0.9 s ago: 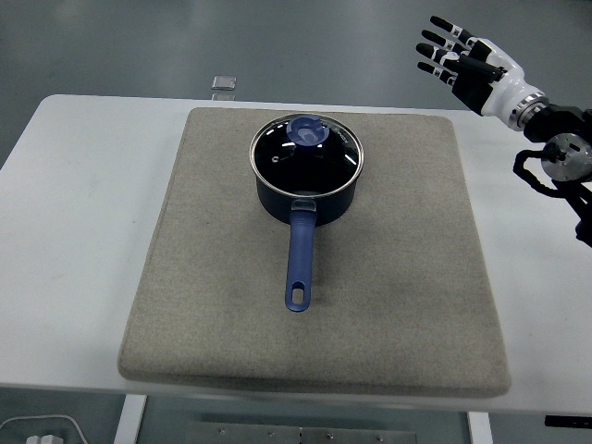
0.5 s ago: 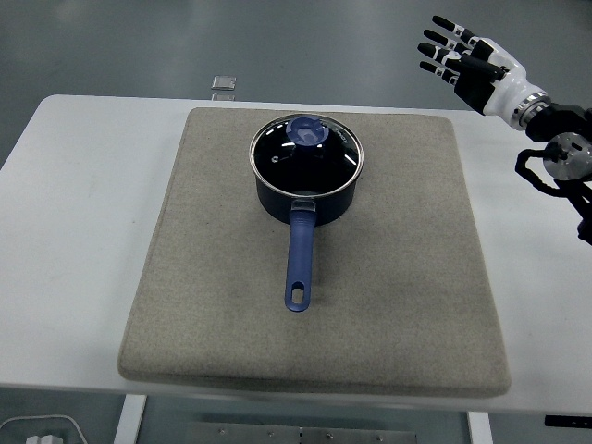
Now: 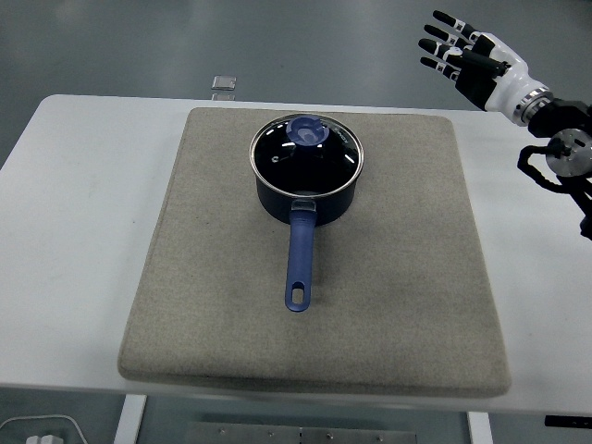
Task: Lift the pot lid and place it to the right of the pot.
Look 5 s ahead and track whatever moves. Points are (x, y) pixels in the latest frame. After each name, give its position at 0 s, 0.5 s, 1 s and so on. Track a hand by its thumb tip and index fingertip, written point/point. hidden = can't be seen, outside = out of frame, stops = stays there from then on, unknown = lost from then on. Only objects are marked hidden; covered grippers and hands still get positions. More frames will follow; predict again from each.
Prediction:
black and white robot hand: (420, 43)/(435, 14) (414, 35)/(428, 5) (411, 28)/(427, 0) (361, 42)/(366, 0) (330, 94)/(310, 25) (335, 134)/(291, 77) (334, 141)/(282, 93) (328, 151)/(273, 108) (327, 153)/(277, 118) (327, 152)/(284, 123) (327, 153)/(287, 124)

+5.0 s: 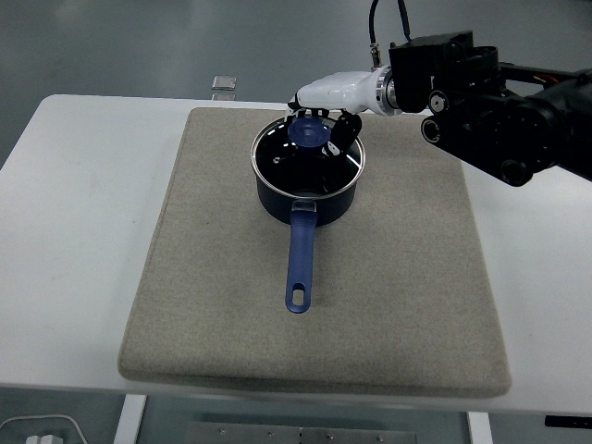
glass pot lid with blue knob: (308, 155) (310, 154) (311, 141) (347, 117) (401, 125) (432, 153) (430, 166) (422, 174) stops
black and white robot hand: (327, 153)/(287, 124) (329, 151)/(289, 122) (329, 138)/(290, 109) (361, 114)/(329, 87) (414, 123)/(387, 96) (444, 152)/(421, 125) (442, 165)/(420, 138) (437, 171)/(409, 129) (411, 138)/(393, 86) (393, 95)/(392, 44) (401, 59)/(412, 27)

